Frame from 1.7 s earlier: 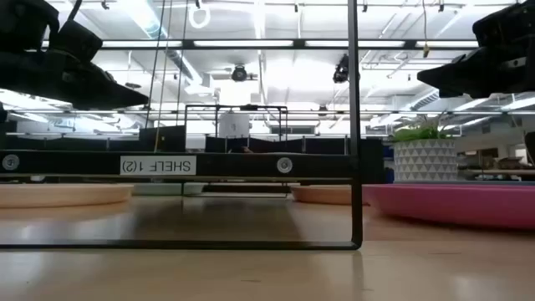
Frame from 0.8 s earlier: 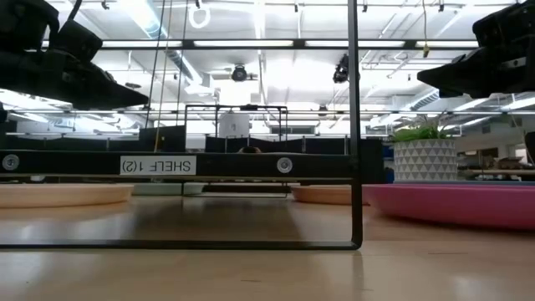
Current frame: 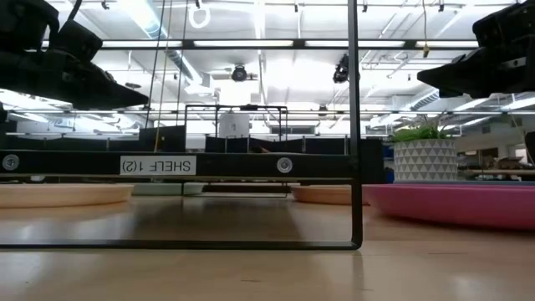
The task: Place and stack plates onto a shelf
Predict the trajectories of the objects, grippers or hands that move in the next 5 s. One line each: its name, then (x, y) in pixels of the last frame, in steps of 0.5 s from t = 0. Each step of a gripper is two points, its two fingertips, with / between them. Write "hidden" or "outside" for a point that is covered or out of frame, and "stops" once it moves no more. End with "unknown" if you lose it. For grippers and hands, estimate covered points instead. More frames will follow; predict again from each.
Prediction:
robot's left gripper: (145, 99)/(145, 99) (145, 99)/(145, 99) (145, 99)/(145, 99) (148, 84)/(147, 84) (139, 11)/(138, 9) outside (122, 5)/(121, 4) outside outside outside outside
robot's right gripper: (418, 77)/(417, 77) (418, 77)/(417, 77) (418, 77)/(417, 77) (418, 77)/(417, 77) (419, 24)/(419, 25) (431, 69)/(432, 70) (425, 43)/(425, 45) (398, 43)/(398, 43) (406, 85)/(407, 89) (434, 134)/(435, 140) (451, 145)/(454, 149)

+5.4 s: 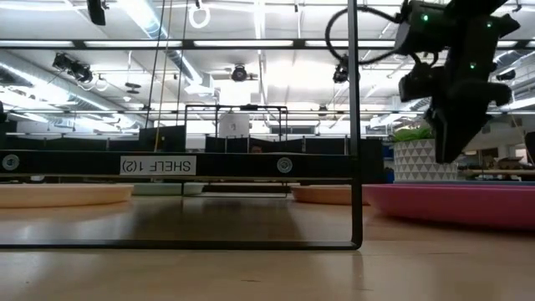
blue plate: (460, 189) (460, 189) (460, 188) (434, 161) (340, 116) (273, 115) (233, 141) (222, 149) stops
robot's right gripper: (447, 164)/(441, 164) (441, 187)/(439, 185) (450, 201)/(450, 200) (433, 154)/(433, 154) (371, 83)/(369, 83) (320, 110)/(317, 110) (272, 152)/(270, 151) (255, 157)/(251, 154) (265, 127)/(258, 124) (334, 101)/(332, 103) (377, 137)/(372, 138)

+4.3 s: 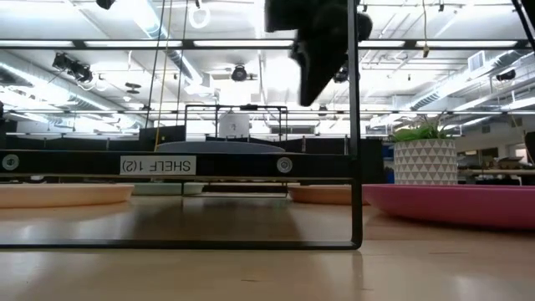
orange plate: (352, 195) (352, 195) (352, 195) (355, 192) (361, 185) (343, 154) (288, 85) (235, 40) (188, 91) (183, 108) (178, 125)
robot's right gripper: (308, 105)/(305, 106) (367, 106)/(363, 108) (392, 174)/(385, 172) (388, 194)/(379, 190) (395, 202)/(394, 202) (380, 149)/(379, 149) (356, 60)/(353, 60) (323, 70)/(319, 69) (302, 128)/(296, 125) (295, 124)/(284, 119) (342, 100)/(335, 98)

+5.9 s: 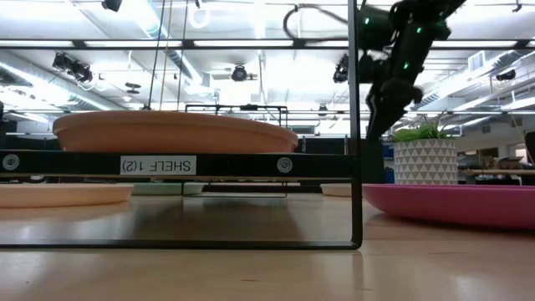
orange plate: (176, 135) (176, 135) (176, 135) (176, 135) (176, 135) (176, 135) (176, 135) (171, 135) (163, 135) stops
beige plate: (363, 191) (363, 191) (363, 191) (353, 155) (341, 109) (328, 64) (249, 52) (182, 69) (164, 111) (162, 120) (161, 124)
robot's left gripper: outside outside outside outside outside outside outside outside outside outside (97, 52)/(97, 37)
robot's right gripper: (370, 143)/(369, 142) (363, 171)/(361, 168) (367, 196)/(366, 194) (377, 194)/(377, 194) (396, 131)/(395, 132) (415, 72)/(412, 73) (345, 43)/(342, 42) (303, 103)/(296, 101) (289, 106)/(276, 103) (297, 43)/(285, 43) (322, 33)/(320, 35)

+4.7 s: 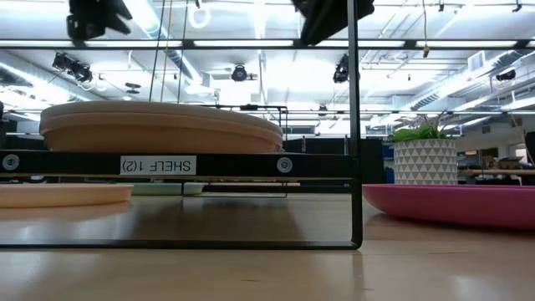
peach plate: (50, 195) (50, 195) (50, 195) (50, 195) (47, 193) (40, 154) (82, 122) (175, 33) (165, 34) (150, 80) (160, 122)
robot's left gripper: (127, 33)/(128, 19) (64, 77)/(61, 62) (36, 155)/(30, 148) (36, 198)/(24, 205) (16, 200)/(15, 201) (28, 119)/(27, 118) (89, 78)/(89, 76) outside outside (47, 69)/(27, 66) (79, 29)/(36, 10)
robot's right gripper: (311, 43)/(303, 44) (329, 12)/(329, 15) outside outside outside outside outside stops

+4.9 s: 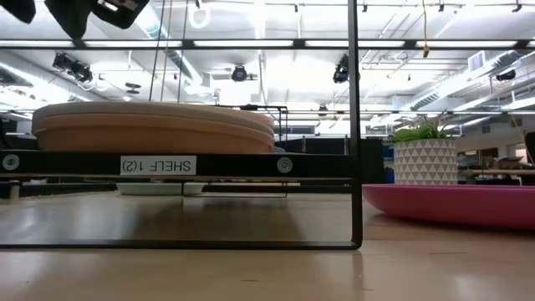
peach plate: (160, 122) (160, 122) (160, 122) (159, 121) (155, 117) stops
robot's left gripper: (75, 36)/(29, 19) (104, 50)/(90, 42) (160, 102)/(159, 99) (174, 123)/(173, 121) (203, 112)/(204, 112) (207, 119)/(207, 118) (189, 63)/(188, 59) (168, 48)/(168, 48) (147, 74)/(147, 74) (138, 113)/(139, 113) (129, 137)/(130, 137)
robot's right gripper: outside (332, 7)/(332, 11) (323, 8)/(323, 13) (318, 2)/(318, 7) (313, 1)/(314, 6) (313, 1)/(313, 6) (316, 6)/(316, 10) (315, 8)/(315, 12) (315, 6)/(315, 11) (313, 7)/(314, 12) (310, 4)/(311, 9)

